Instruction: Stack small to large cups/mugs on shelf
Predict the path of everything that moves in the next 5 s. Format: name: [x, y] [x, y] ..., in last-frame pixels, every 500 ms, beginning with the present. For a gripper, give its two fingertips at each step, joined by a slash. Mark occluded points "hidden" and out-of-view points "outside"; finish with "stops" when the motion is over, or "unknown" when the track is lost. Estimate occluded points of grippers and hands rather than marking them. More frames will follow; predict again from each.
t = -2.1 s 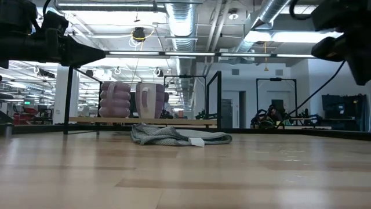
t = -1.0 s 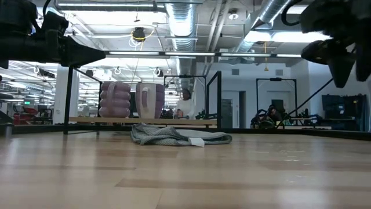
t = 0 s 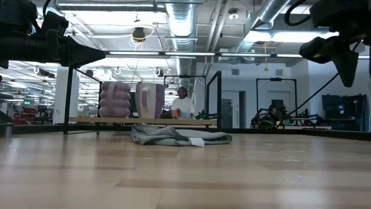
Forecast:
smooth pale lavender mug: hidden hidden hidden [370, 110] [370, 111] [355, 108] [271, 64] [222, 35] [196, 45] [192, 77] [194, 85]
robot's right gripper: outside/[350, 86] outside/[354, 91] outside/[358, 103] outside outside/[367, 108] [345, 107]/[344, 108] [262, 64]/[262, 64] [213, 23]/[213, 23] [199, 45]/[199, 45] [190, 71]/[190, 71] [198, 79]/[198, 79]

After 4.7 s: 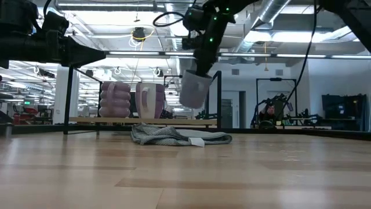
smooth pale lavender mug: [195, 89] [193, 84] [189, 85] [189, 88] [188, 93] [189, 99] [195, 101] [194, 102] [191, 102] stops
robot's right gripper: [196, 83]/[196, 82] [193, 79]/[193, 79] [190, 80]/[191, 80] [192, 84]/[192, 84] [191, 84]/[192, 84] [191, 95]/[191, 95] [196, 95]/[197, 95] [195, 95]/[196, 95] [193, 94]/[194, 94] stops

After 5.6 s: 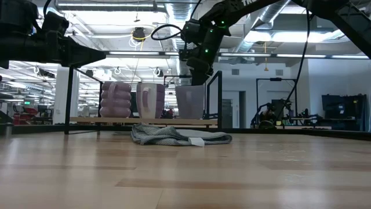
robot's right gripper: [192, 93]/[193, 93] [190, 93]/[192, 92] [190, 93]/[193, 93] [189, 93]/[193, 92] [190, 92]/[193, 90] [192, 92]/[195, 90] [187, 79]/[190, 80] [189, 82]/[193, 83] [188, 84]/[191, 85] [186, 88]/[189, 89] [183, 89]/[186, 91]

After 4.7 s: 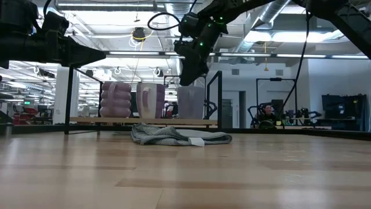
robot's right gripper: [181, 85]/[185, 87] [180, 88]/[184, 89] [179, 87]/[183, 88] [180, 88]/[184, 89] [182, 89]/[187, 90] [188, 92]/[193, 93] [185, 90]/[190, 92] [182, 89]/[187, 91] [183, 89]/[187, 91] [181, 88]/[186, 91] [185, 91]/[190, 92]

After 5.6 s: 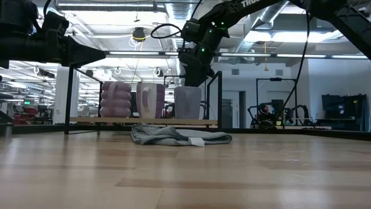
robot's left gripper: [104, 59]/[102, 57] [104, 59]/[102, 57] [102, 54]/[99, 51] [92, 40]/[88, 36] [96, 32]/[92, 28] [100, 46]/[97, 42] [102, 49]/[99, 45] [102, 51]/[99, 48] [102, 53]/[99, 52] stops
robot's right gripper: [185, 91]/[190, 92] [186, 84]/[190, 86] [191, 33]/[194, 37] [220, 19]/[222, 25] [258, 34]/[258, 40] [279, 42]/[279, 50] [288, 55]/[287, 64] [285, 64]/[285, 72] stops

